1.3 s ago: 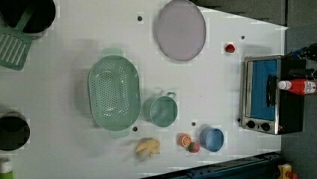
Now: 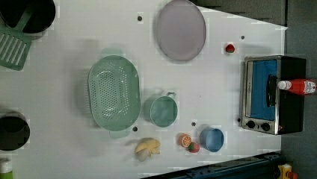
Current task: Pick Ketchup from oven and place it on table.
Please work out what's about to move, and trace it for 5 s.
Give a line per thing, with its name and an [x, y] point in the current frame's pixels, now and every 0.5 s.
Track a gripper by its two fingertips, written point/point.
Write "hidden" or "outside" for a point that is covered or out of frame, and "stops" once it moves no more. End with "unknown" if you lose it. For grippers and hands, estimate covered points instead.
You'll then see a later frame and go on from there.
red ketchup bottle: [300, 87] [300, 87] [300, 88] [299, 89] [299, 87] [308, 87] [309, 82] [305, 75] [263, 83] [230, 96] [208, 104]
black two-finger gripper: outside outside [309, 80]/[307, 101] [306, 80]/[306, 100] [304, 78]/[305, 97] outside outside outside [245, 74]/[265, 88] [223, 84]/[239, 98] [204, 91]/[218, 105]

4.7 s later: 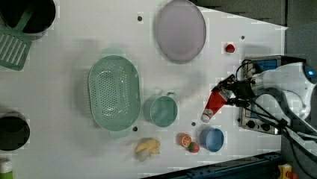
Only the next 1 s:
red ketchup bottle: [216, 101] [205, 104] [200, 104]
black two-finger gripper: [212, 90]/[226, 103] [208, 87]/[221, 102] [222, 76]/[234, 93]

